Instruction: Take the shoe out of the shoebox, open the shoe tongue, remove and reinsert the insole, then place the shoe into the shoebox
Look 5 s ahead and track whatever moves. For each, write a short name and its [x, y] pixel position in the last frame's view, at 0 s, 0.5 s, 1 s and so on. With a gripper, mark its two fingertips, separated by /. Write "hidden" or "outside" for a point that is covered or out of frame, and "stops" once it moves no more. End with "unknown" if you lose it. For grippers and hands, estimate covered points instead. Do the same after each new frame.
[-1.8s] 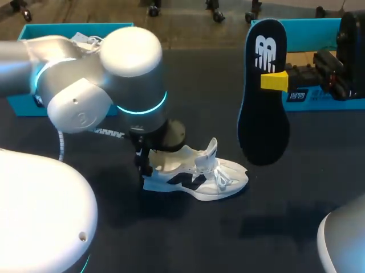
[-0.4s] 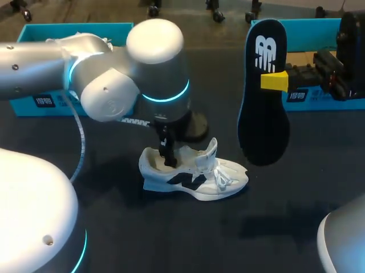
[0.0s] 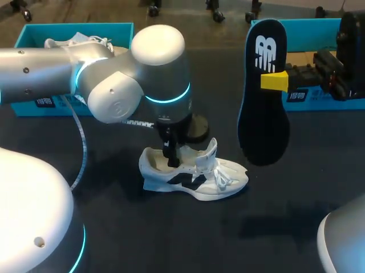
white sneaker: [193, 173] [193, 172] [193, 173] [189, 172] [178, 175] [167, 177] [166, 182] [168, 187] [172, 192] stops
robot's left gripper: [181, 144]/[177, 166] [182, 151]/[180, 161] [182, 158]/[182, 159] [178, 154]/[178, 155] [171, 152]/[170, 153] [168, 155]/[167, 156] [173, 169]/[172, 169] [177, 174]/[176, 175] [185, 177]/[183, 177] [200, 171]/[185, 173] [205, 144]/[174, 152]

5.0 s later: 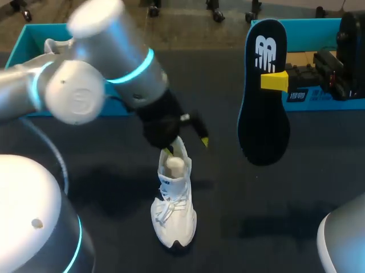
black and blue insole: [264, 94] [264, 94] [264, 94] [266, 93] [254, 87] [243, 85] [223, 85] [211, 91] [203, 95] [197, 97] [196, 96]
robot's left gripper: [205, 144]/[174, 152] [186, 121]/[161, 136] [178, 103]/[161, 124] [174, 93]/[164, 117] [168, 86]/[163, 110] [169, 83]/[164, 108] [173, 82]/[172, 108] [176, 82]/[177, 108] [191, 83]/[190, 108] [195, 86]/[194, 101] [197, 92]/[197, 94]
robot's right gripper: [261, 82]/[260, 82] [261, 82]/[260, 82] [261, 82]/[260, 82] [263, 79]/[262, 79] [254, 68]/[254, 68] [244, 62]/[243, 62] [217, 61]/[217, 62] [209, 66]/[209, 66] [199, 70]/[199, 71] [192, 72]/[192, 73] [192, 72]/[192, 72]

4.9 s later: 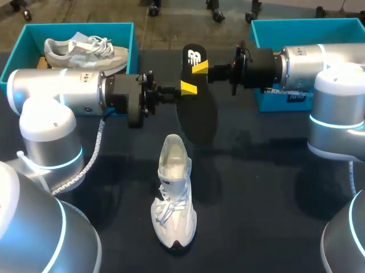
black and blue insole: [196, 96] [196, 95] [184, 96] [168, 100] [161, 95] [160, 88] [166, 75] [169, 71] [171, 72] [171, 82] [173, 88]
robot's left gripper: [196, 91]/[196, 95] [197, 91]/[197, 93] [184, 89]/[184, 91] [167, 95]/[167, 96] [160, 90]/[160, 92] [159, 85]/[159, 87] [166, 75]/[165, 77] [167, 71]/[167, 73] [169, 71]/[169, 71] [171, 78]/[171, 77] [172, 82]/[172, 80]
robot's right gripper: [192, 72]/[192, 73] [192, 70]/[193, 74] [201, 64]/[201, 87] [210, 67]/[209, 93] stops

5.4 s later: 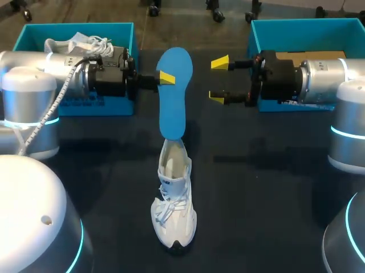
robot's right gripper: [211, 67]/[209, 93] [210, 64]/[211, 91] [208, 51]/[218, 80] [203, 41]/[222, 70] [192, 40]/[220, 66] [177, 36]/[210, 57] [169, 37]/[206, 52] [162, 43]/[201, 51] [165, 39]/[203, 51] [184, 39]/[219, 57] [196, 44]/[226, 66]

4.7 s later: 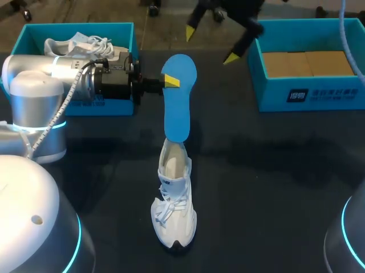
black and blue insole: [178, 96] [178, 96] [178, 96] [178, 96] [172, 83] [165, 62] [159, 43] [152, 30] [146, 25] [142, 35] [147, 48]
robot's left gripper: [179, 85]/[179, 84] [179, 85]/[179, 84] [179, 85]/[179, 84] [179, 85]/[179, 84] [172, 75]/[172, 73] [164, 58]/[164, 58] [159, 47]/[159, 48] [153, 37]/[152, 39] [148, 30]/[148, 32] [144, 38]/[144, 40] [145, 49]/[146, 51]
robot's right gripper: [189, 41]/[222, 61] [200, 46]/[228, 69] [212, 57]/[234, 84] [224, 63]/[236, 91] [229, 63]/[232, 93] stops

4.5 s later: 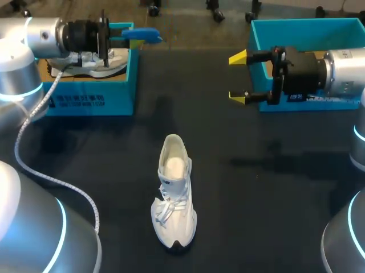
black and blue insole: [142, 35] [147, 48] [152, 60] [156, 73] [168, 75] [180, 76] [192, 78] [195, 78] stops
robot's left gripper: [144, 38]/[144, 40] [145, 49]/[146, 51] [150, 61]/[150, 63] [157, 69]/[157, 70] [175, 74]/[175, 75] [184, 75]/[184, 76] [191, 74]/[191, 76] [194, 74]/[194, 76] stops
robot's right gripper: [229, 64]/[229, 94] [229, 64]/[229, 94] [229, 64]/[229, 94] [229, 63]/[229, 93] [225, 69]/[227, 98] [220, 73]/[225, 102] [211, 76]/[217, 101] [205, 84]/[209, 95] [200, 84]/[203, 92] [198, 86]/[200, 92] [197, 90]/[197, 91]

